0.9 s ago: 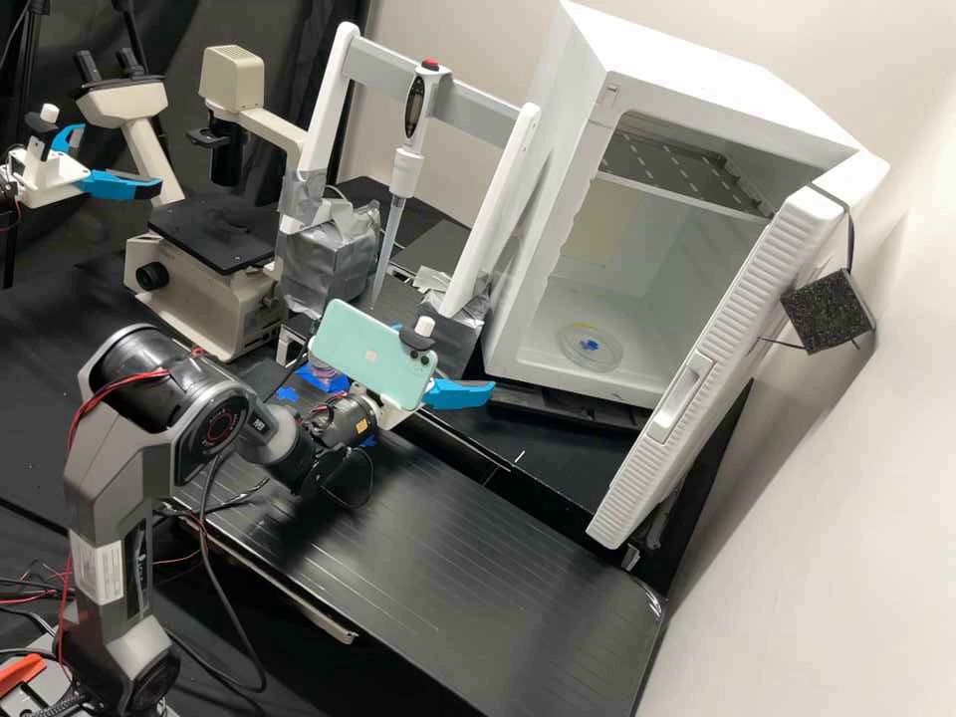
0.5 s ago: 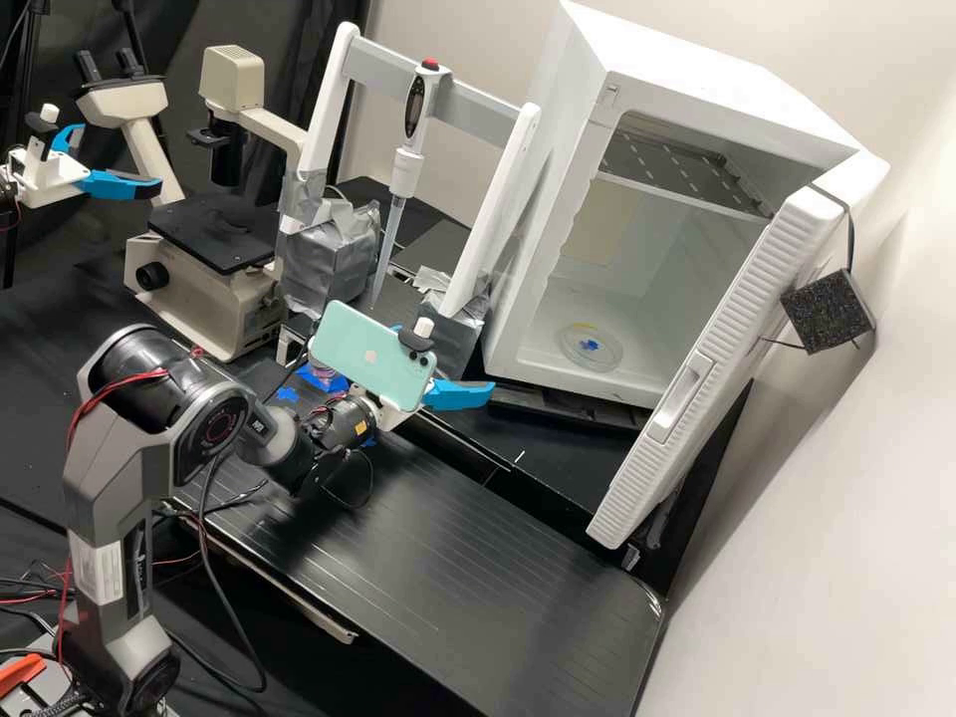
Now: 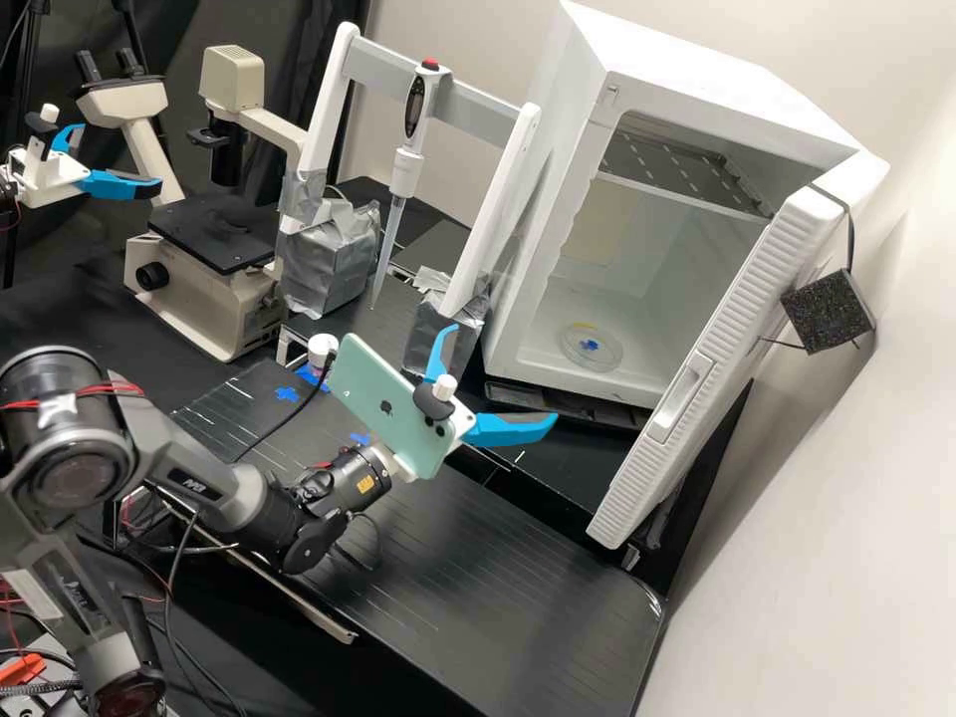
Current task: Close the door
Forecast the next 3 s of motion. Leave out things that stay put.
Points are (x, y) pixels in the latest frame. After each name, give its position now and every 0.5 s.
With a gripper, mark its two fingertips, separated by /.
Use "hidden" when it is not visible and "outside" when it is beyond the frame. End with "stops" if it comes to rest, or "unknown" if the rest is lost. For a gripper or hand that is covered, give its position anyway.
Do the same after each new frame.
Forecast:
white incubator door: (735, 351) (735, 351) (735, 351) (733, 348) (716, 326) (684, 286) (669, 267)
robot's right gripper: (551, 427)/(435, 325) (633, 503)/(529, 364) (679, 517)/(578, 386) (679, 498)/(576, 376) (631, 461)/(524, 343) (556, 383)/(433, 296) (528, 345)/(396, 274)

